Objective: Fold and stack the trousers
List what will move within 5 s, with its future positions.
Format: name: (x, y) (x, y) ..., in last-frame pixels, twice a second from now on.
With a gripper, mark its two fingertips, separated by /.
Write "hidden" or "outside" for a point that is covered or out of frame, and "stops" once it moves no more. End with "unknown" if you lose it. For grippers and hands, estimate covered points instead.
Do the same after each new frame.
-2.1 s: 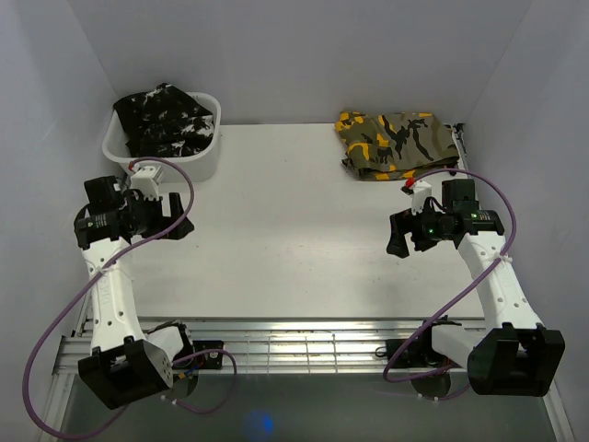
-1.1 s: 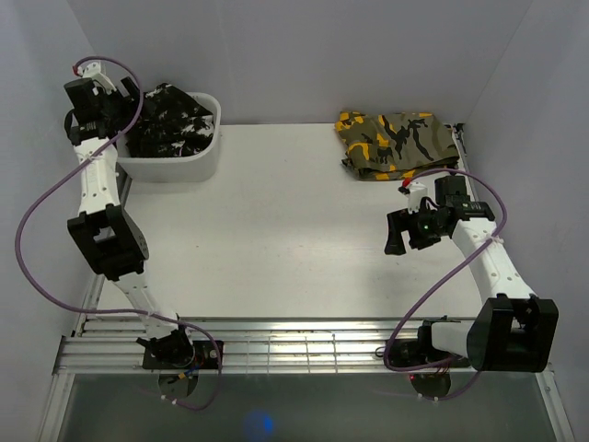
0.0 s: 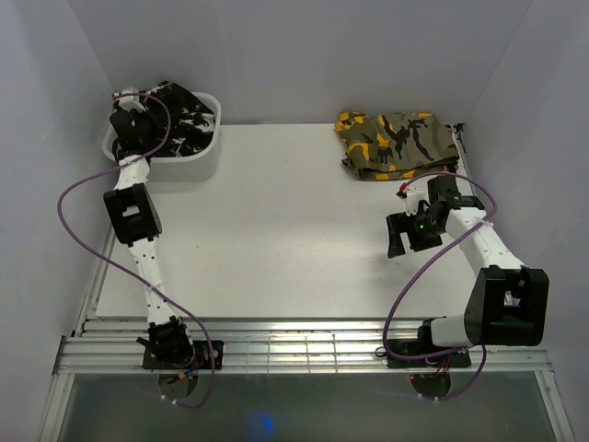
black and white patterned trousers: (167, 122) (175, 115) (215, 152) (255, 189) (290, 224) (298, 242) (299, 242) (300, 242) (305, 243) (331, 251) (352, 257)
robot's left gripper: (168, 110)/(168, 110) (147, 53)/(147, 53) outside (159, 3)/(161, 5) (313, 186)/(313, 187) (327, 177)/(337, 207) (155, 162)/(180, 158) (173, 180)/(192, 174) (203, 166)/(203, 166) (211, 194)/(211, 194) (200, 238)/(213, 262)
robot's right gripper: (389, 255)/(413, 249) (389, 250)/(413, 243) (390, 243)/(415, 234) (381, 241)/(403, 230) (402, 226)/(428, 216) (400, 240)/(422, 232) (371, 264)/(389, 250) (372, 274)/(389, 258) (371, 274)/(383, 261) (379, 260)/(380, 259) (426, 256)/(427, 255)

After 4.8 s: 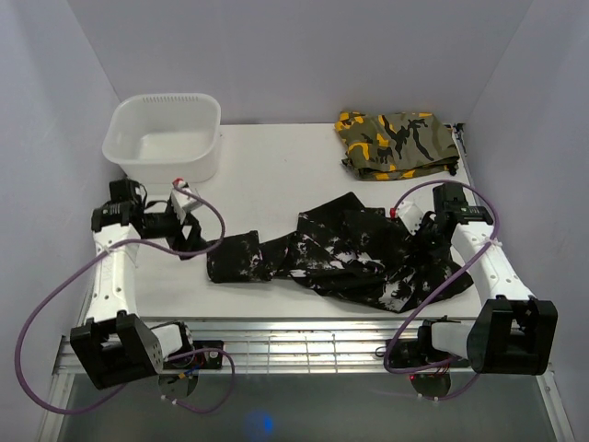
black and white patterned trousers: (352, 257) (352, 257) (352, 257) (345, 250) (318, 229) (317, 249) (315, 249) stops
robot's left gripper: (200, 224)/(213, 248) (292, 196)/(299, 214) (328, 189)/(338, 206) (316, 204)/(316, 204) (185, 170)/(185, 170) (169, 220)/(180, 220) (179, 217)/(195, 227) (200, 276)/(213, 286) (208, 284)/(221, 298) (208, 258)/(208, 258) (195, 227)/(211, 239)
robot's right gripper: (426, 255)/(427, 254) (425, 252)/(426, 252) (425, 251)/(425, 251) (429, 244)/(430, 243) (426, 242)/(427, 242) (425, 267)/(448, 245) (408, 191)/(426, 170) (386, 182)/(407, 175) (391, 190)/(391, 190) (415, 162)/(416, 161) (424, 164)/(424, 164)

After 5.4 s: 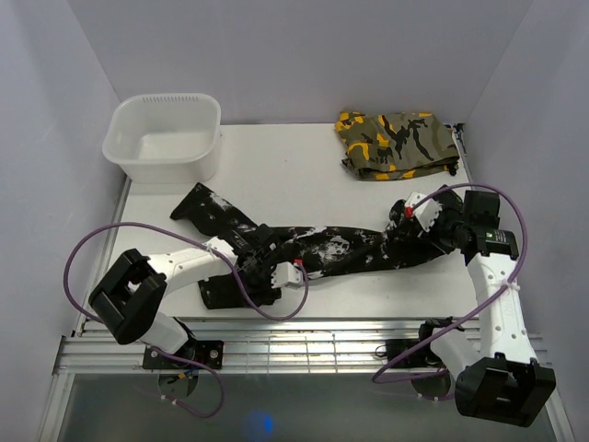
black and white patterned trousers: (313, 248) (295, 236) (286, 239) (285, 242) (284, 244) (284, 246) (304, 248) (314, 255) (315, 256) stops
robot's left gripper: (256, 289)/(256, 309) (205, 236)/(205, 236) (176, 240)/(176, 240) (169, 249)/(176, 253) (166, 235)/(184, 245) (176, 257)/(190, 265) (181, 279)/(181, 279) (171, 197)/(189, 205) (190, 207)/(211, 207) (180, 220)/(180, 220) (139, 216)/(142, 216)
robot's right gripper: (430, 233)/(431, 232) (430, 250)/(431, 249) (432, 247)/(432, 246) (469, 237)/(491, 214) (379, 228)/(394, 205) (369, 220)/(370, 219) (446, 216)/(448, 215) (442, 226)/(443, 225) (442, 222)/(444, 220) (450, 216)/(451, 215) (454, 232)/(470, 225)

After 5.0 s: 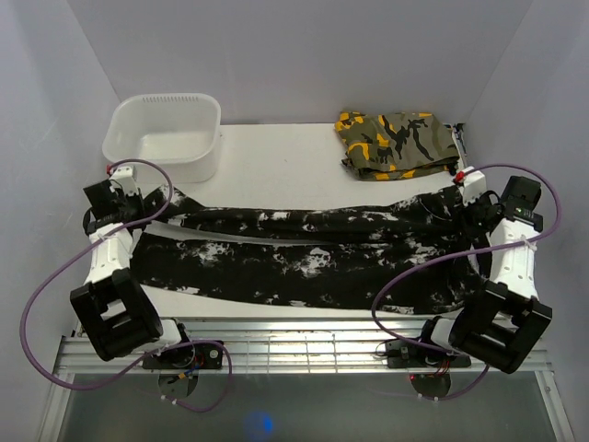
robot's left gripper: (143, 215)/(144, 215) (127, 217)/(152, 214) (151, 228)/(171, 228) (134, 201)/(148, 208) (148, 205)/(156, 223) (153, 220)/(153, 220) (132, 225)/(132, 225) (146, 218)/(149, 223) (111, 201)/(132, 213) (130, 215)/(148, 233) (152, 192)/(166, 213)
robot's right gripper: (459, 223)/(462, 221) (463, 213)/(487, 202) (412, 229)/(419, 224) (423, 228)/(428, 225) (421, 227)/(436, 214) (427, 229)/(435, 220) (433, 223)/(434, 222) (435, 220)/(436, 219) (442, 219)/(442, 218) stops

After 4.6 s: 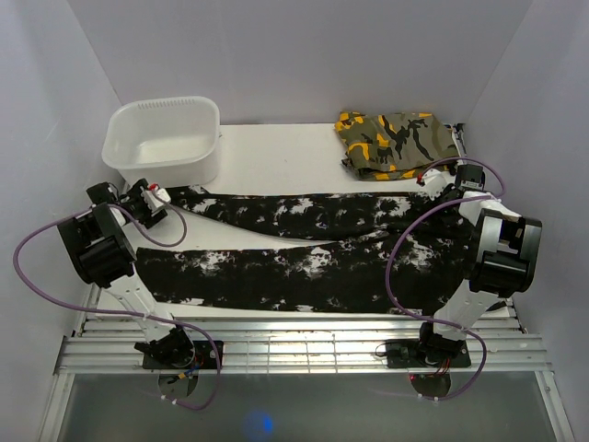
black and white patterned trousers: (322, 252) (322, 252) (322, 256) (320, 270) (322, 260) (322, 259) (322, 259) (320, 254) (320, 251) (320, 251) (317, 265)
white plastic basket: (162, 141) (160, 144) (158, 148) stops
robot's left gripper: (152, 191)/(166, 212) (154, 210)/(155, 211) (126, 231)/(127, 233) (106, 269)/(107, 270) (118, 206)/(136, 224) (149, 276)/(156, 284) (163, 302)/(163, 302) (138, 261)/(138, 261) (131, 213)/(142, 218) (161, 221)/(166, 224) (158, 250)/(160, 251)
robot's right gripper: (443, 219)/(444, 218) (444, 216)/(445, 216) (443, 216)/(444, 215) (437, 223)/(438, 222) (450, 211)/(455, 207) (452, 208)/(465, 195) (444, 264)/(448, 260) (434, 267)/(435, 266) (426, 235)/(427, 234) (417, 229)/(417, 228) (419, 243)/(420, 243)

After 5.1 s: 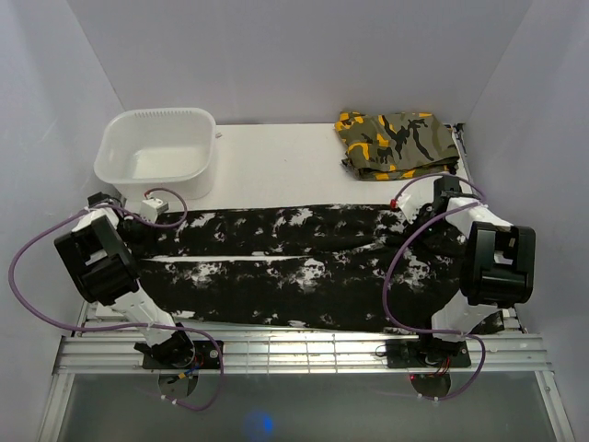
black and white patterned trousers: (317, 268) (317, 271) (317, 271) (317, 271) (317, 271) (317, 271) (316, 270) (315, 268) (313, 267) (313, 267) (313, 254)
white plastic basket: (156, 153) (156, 153) (159, 146) (166, 135) (171, 134) stops
robot's left gripper: (158, 252)/(159, 253) (138, 233)/(149, 244) (135, 192)/(147, 206) (156, 175)/(170, 187) (141, 199)/(151, 214) (151, 220)/(159, 234) (152, 225)/(153, 227) (145, 209)/(145, 209) (146, 213)/(146, 213) (147, 217)/(147, 217) (137, 194)/(137, 194)
robot's right gripper: (419, 244)/(420, 244) (428, 227)/(430, 224) (444, 207)/(450, 199) (450, 201)/(456, 193) (448, 206)/(457, 191) (441, 214)/(446, 200) (442, 212)/(442, 212) (451, 184)/(451, 183) (438, 201)/(447, 181) (435, 210)/(435, 209) (444, 169)/(444, 168)

